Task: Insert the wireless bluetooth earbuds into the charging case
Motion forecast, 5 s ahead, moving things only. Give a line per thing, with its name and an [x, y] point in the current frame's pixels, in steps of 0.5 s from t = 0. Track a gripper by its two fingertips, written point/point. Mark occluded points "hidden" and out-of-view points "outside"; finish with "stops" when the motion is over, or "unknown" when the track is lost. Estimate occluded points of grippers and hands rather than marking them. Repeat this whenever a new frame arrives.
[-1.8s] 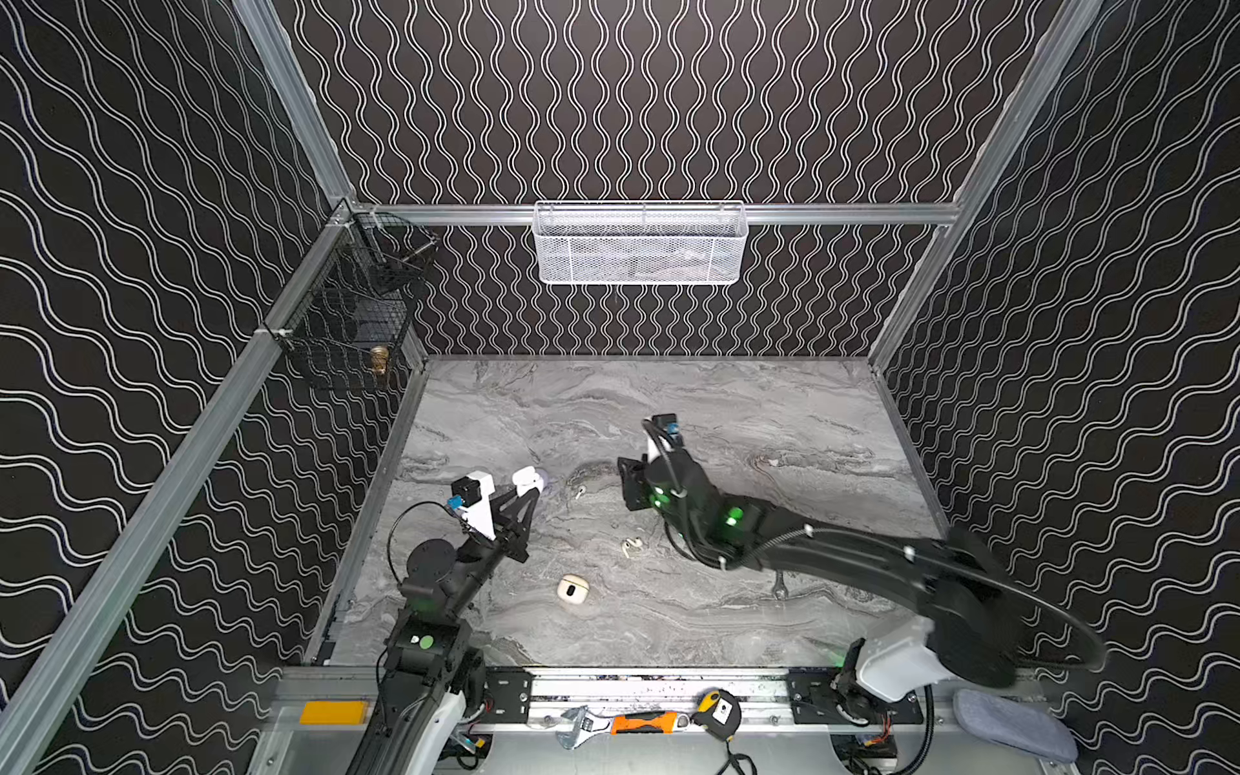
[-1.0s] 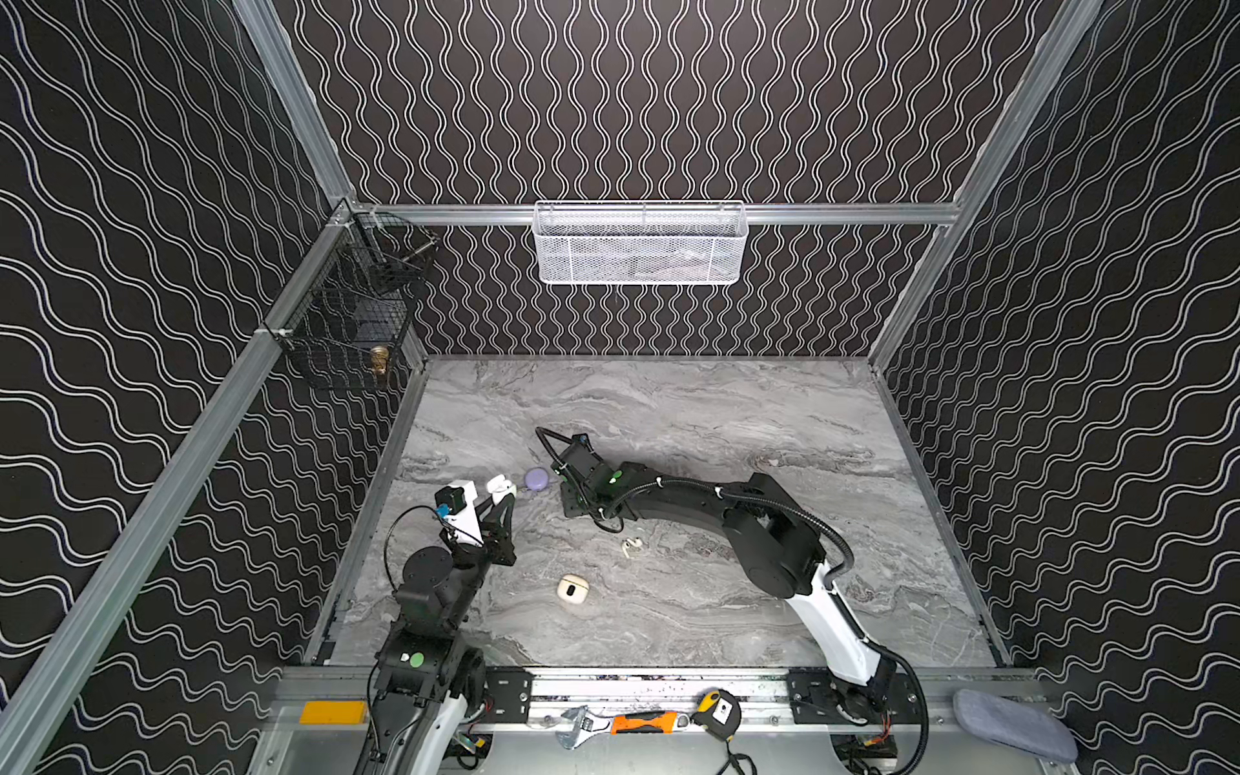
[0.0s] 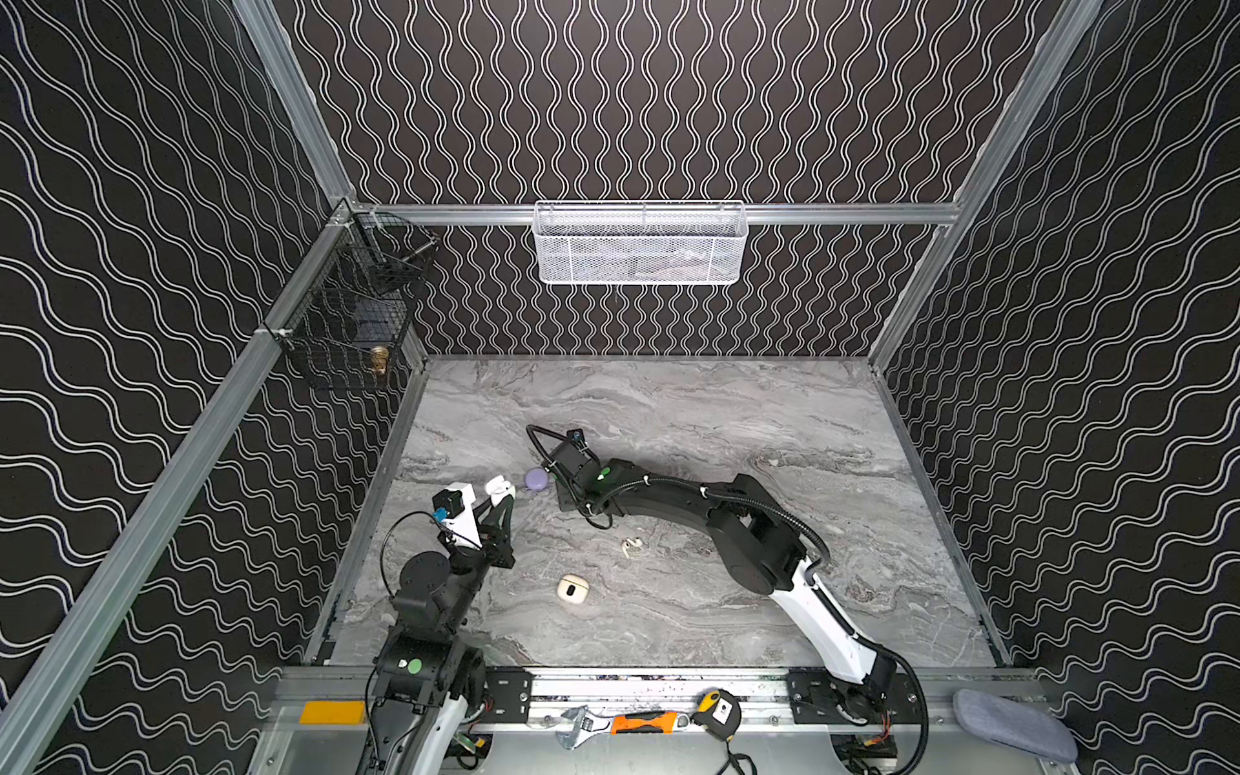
white round charging case: [500, 488] [500, 488] [531, 491] [561, 496] [564, 508] [564, 515] stops
robot's left gripper: [502, 497]/[509, 498] [501, 498]/[508, 498] [527, 495]/[534, 497] [560, 504]/[565, 510] [565, 518]/[568, 526] [565, 523]/[568, 531] stops
robot's right gripper: [568, 487]/[580, 484] [571, 488]/[576, 486] [590, 469]/[596, 467] [618, 458]/[624, 456] [569, 498]/[575, 493] [554, 515]/[560, 509] [562, 506]/[568, 501] [556, 509]/[562, 504] [566, 521]/[572, 515] [563, 527]/[584, 507] [601, 512]/[619, 496]

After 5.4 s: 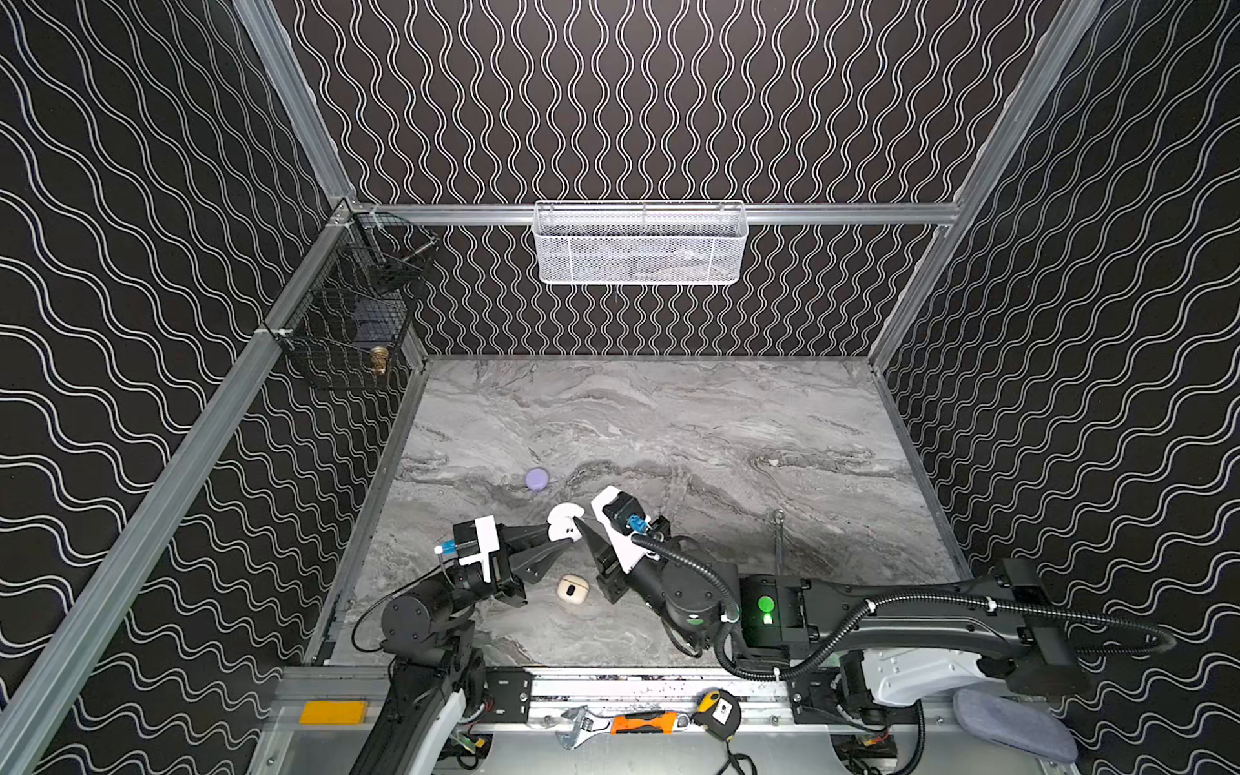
white round charging case: [566, 521] [566, 521] [594, 527] [622, 533] [623, 532] [620, 529] [583, 494] [601, 484] stops
white earbud: [564, 527] [564, 527] [592, 533] [620, 539] [622, 539] hidden hidden hidden hidden hidden hidden
robot's left gripper: [566, 529]/[569, 538] [566, 530]/[569, 539] [574, 523]/[576, 532] [618, 541]/[620, 550] [620, 541]/[622, 550] [617, 529]/[620, 537] [582, 497]/[587, 499] [599, 488]/[604, 489] [604, 481]/[609, 482] [593, 478]/[612, 480] [553, 463]/[583, 467]
robot's right gripper: [577, 517]/[594, 502] [566, 512]/[581, 498] [650, 451]/[661, 446] [626, 475]/[632, 470] [619, 515]/[623, 506] [638, 509]/[643, 498] [660, 498]/[675, 490] [660, 514]/[685, 504] [651, 522]/[677, 508] [642, 533]/[673, 512] [613, 572]/[648, 530]

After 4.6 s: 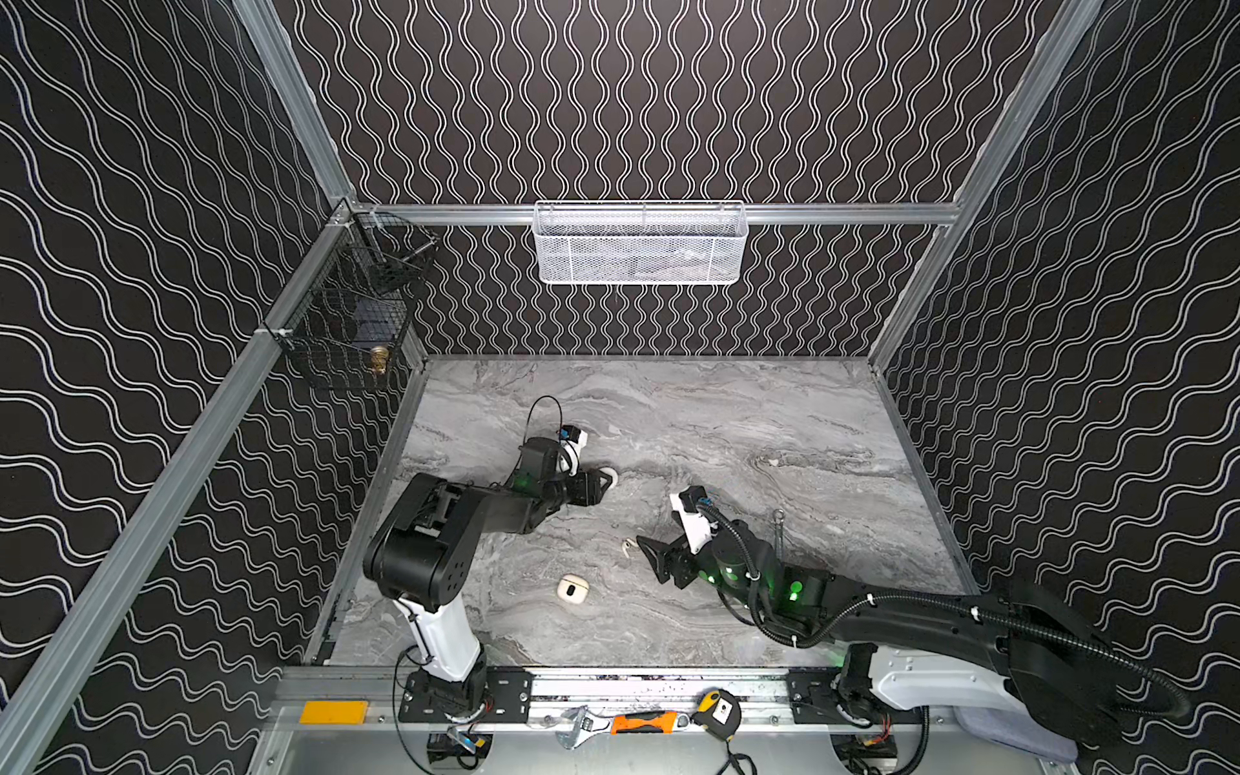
cream charging case: [573, 589] [573, 589] [573, 589] [573, 589] [572, 589] [579, 579] [602, 541] [616, 523] [631, 506] stops
robot's left gripper: [589, 476]/[611, 478] [533, 469]/[566, 472] [483, 510]/[524, 501] [483, 512]/[526, 503] [482, 512]/[526, 502] [482, 511]/[527, 502] [521, 483]/[555, 483] [582, 490]/[599, 502] [620, 506]/[633, 527] [626, 504]/[638, 520] [627, 503]/[633, 510]
robot's right gripper: [638, 539]/[670, 514] [604, 574]/[638, 532] [568, 605]/[593, 560] [562, 603]/[582, 566] [567, 601]/[582, 573] [577, 596]/[588, 575] [602, 546]/[617, 525] [623, 506]/[641, 486] [630, 505]/[648, 483] [622, 514]/[638, 491] [620, 510]/[637, 488]

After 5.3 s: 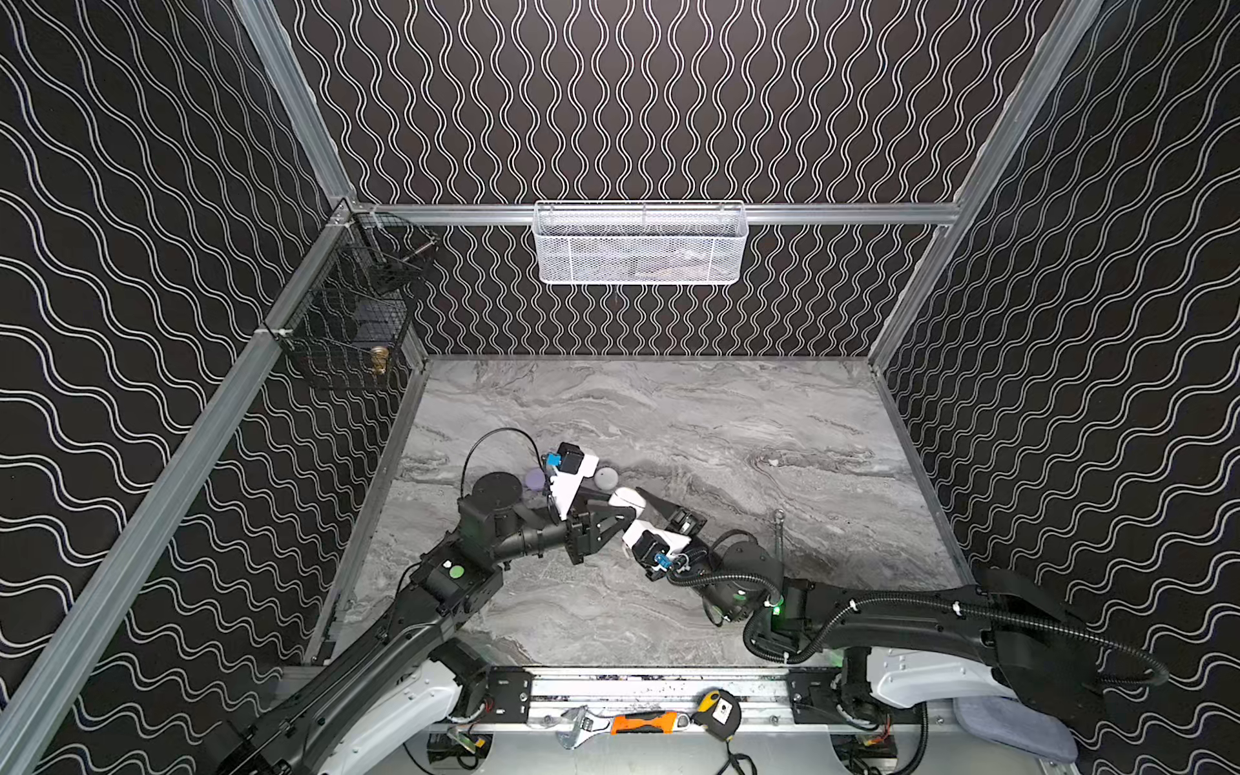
cream charging case: [628, 502] [630, 506] [633, 529] [639, 547] [644, 553] [644, 550] [594, 508] [578, 501] [572, 502] stops
robot's left gripper: [628, 504]/[635, 514] [630, 507]/[635, 515] [633, 531]/[637, 541] [641, 548]/[643, 560] [642, 547]/[645, 559] [645, 557]/[647, 571] [591, 505]/[597, 512] [579, 505]/[585, 514] stops
robot's right gripper: [619, 513]/[635, 491] [618, 522]/[641, 488] [665, 557]/[688, 515] [646, 555]/[664, 522] [648, 546]/[664, 519] [663, 522]/[684, 499] [698, 477]/[724, 471] [632, 541]/[649, 533] [616, 559]/[634, 550] [604, 552]/[624, 541] [611, 548]/[623, 542]

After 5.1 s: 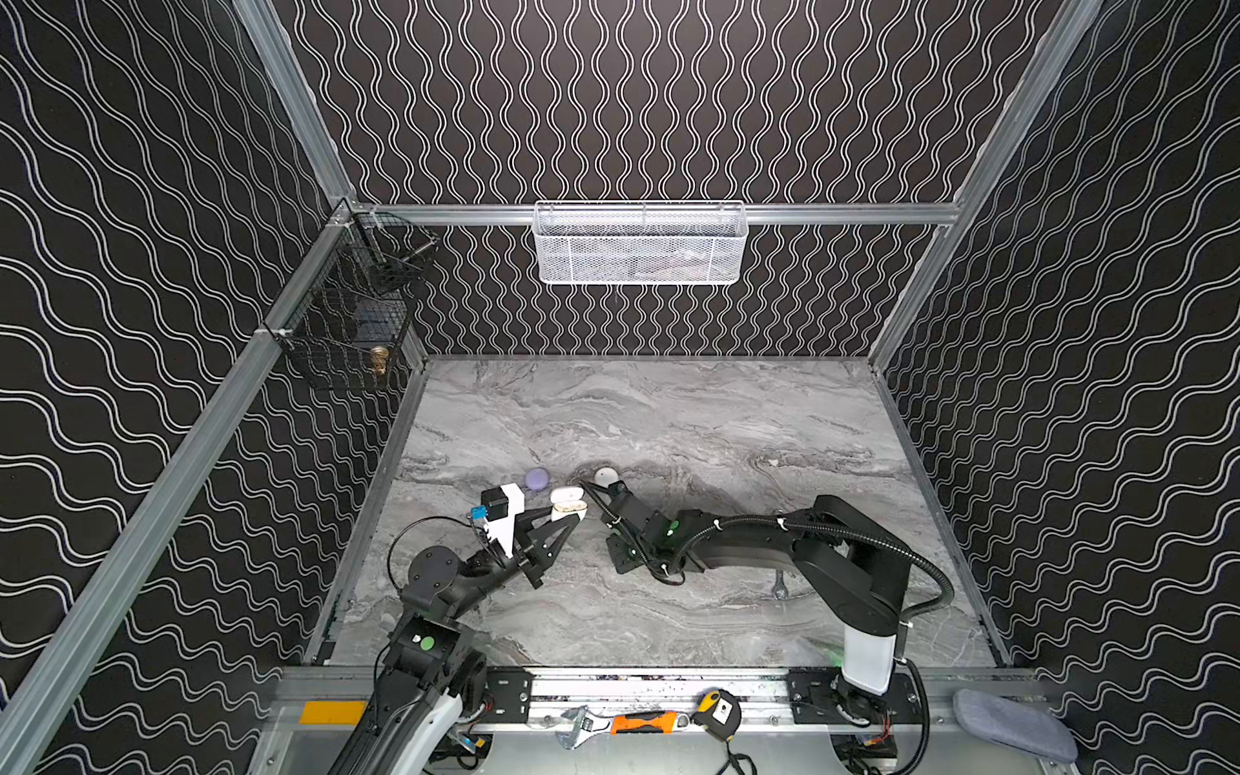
cream charging case: [568, 504] [568, 504] [568, 504] [576, 510] [575, 516] [570, 524] [570, 535] [564, 542] stops
cream earbud: hidden hidden hidden hidden hidden [623, 518] [599, 535] [589, 529] [579, 531] stops
robot's left gripper: [570, 508]/[576, 516] [569, 509]/[576, 517] [569, 509]/[576, 517] [578, 515]/[583, 524] [577, 518]/[582, 530] [572, 526]/[576, 539] [572, 537]/[575, 551] [568, 545]/[571, 560] stops
robot's right gripper: [613, 547]/[623, 542] [620, 548]/[626, 545] [674, 522]/[679, 521] [681, 513]/[686, 512] [660, 506]/[664, 502] [624, 522]/[626, 516] [600, 540]/[601, 533] [589, 535]/[591, 528] stops

